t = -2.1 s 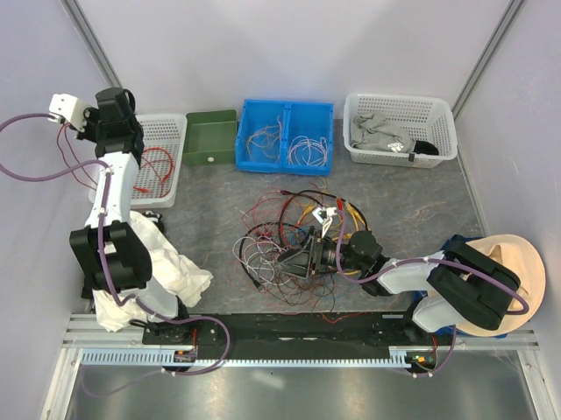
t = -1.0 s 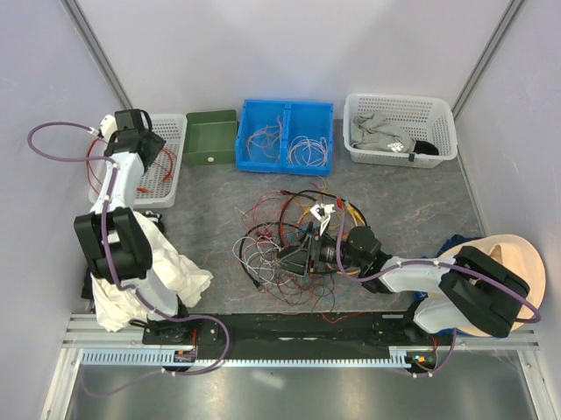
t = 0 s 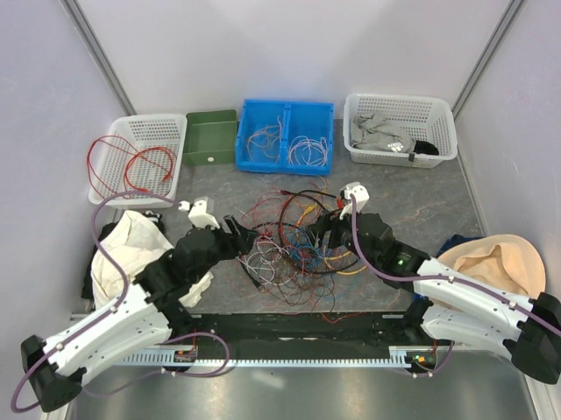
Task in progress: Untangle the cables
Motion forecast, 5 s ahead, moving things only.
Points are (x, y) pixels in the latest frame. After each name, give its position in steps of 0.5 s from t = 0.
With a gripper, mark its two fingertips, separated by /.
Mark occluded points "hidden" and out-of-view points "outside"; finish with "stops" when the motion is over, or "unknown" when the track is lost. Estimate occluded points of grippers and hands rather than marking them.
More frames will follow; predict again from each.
thick red cable: (305, 219) (305, 219) (305, 219) (305, 219) (306, 213) (307, 202) (306, 200) (303, 214) (302, 215) (271, 153) (250, 102)
yellow cable: (340, 243) (340, 243) (340, 243) (341, 243) (338, 237) (327, 232) (301, 268) (294, 276) (294, 276) (290, 254) (272, 216)
tangle of thin multicoloured wires: (292, 259) (292, 259) (292, 259) (292, 259) (292, 258) (292, 259) (286, 272) (285, 279) (285, 279) (286, 277) (282, 274)
robot's left gripper: (235, 235)/(255, 231) (228, 237)/(252, 234) (235, 236)/(258, 233) (237, 242)/(259, 240) (237, 243)/(258, 241) (234, 236)/(253, 234) (246, 196)/(261, 211) (296, 219)/(301, 248) (318, 253)/(317, 260) (315, 183)/(315, 183) (292, 101)/(292, 101)
robot's right gripper: (305, 226)/(325, 219) (331, 209)/(356, 206) (344, 213)/(365, 215) (337, 210)/(354, 212) (341, 203)/(341, 204) (325, 150)/(325, 150) (312, 143)/(312, 143) (303, 156)/(303, 156) (299, 157)/(299, 157) (326, 164)/(344, 159) (314, 219)/(330, 212)

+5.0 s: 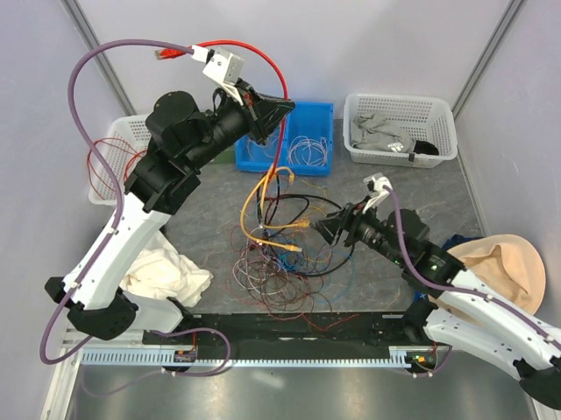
thick red cable: (248, 98) (274, 147) (252, 101) (245, 93) (247, 96) (248, 98) (225, 93) (181, 81) (134, 118) (131, 148) (139, 162)
yellow cable: (270, 213) (280, 225) (272, 213) (277, 218) (281, 223) (283, 229) (291, 233) (305, 236) (311, 238) stops
robot's left gripper: (293, 102)/(293, 102) (314, 152)/(314, 152) (307, 113)/(307, 113) (293, 102)/(293, 102) (300, 107)/(300, 107) (304, 112)/(304, 112) (295, 110)/(295, 110) (241, 48)/(241, 48) (164, 94)/(164, 94) (143, 130)/(143, 130) (131, 133)/(149, 110)
robot's right gripper: (311, 222)/(327, 216) (278, 232)/(285, 220) (264, 240)/(274, 234) (292, 236)/(306, 222) (274, 219)/(292, 204) (267, 192)/(267, 192) (284, 168)/(284, 168) (314, 209)/(314, 209) (302, 230)/(302, 230) (298, 232)/(298, 232) (298, 233)/(298, 233)

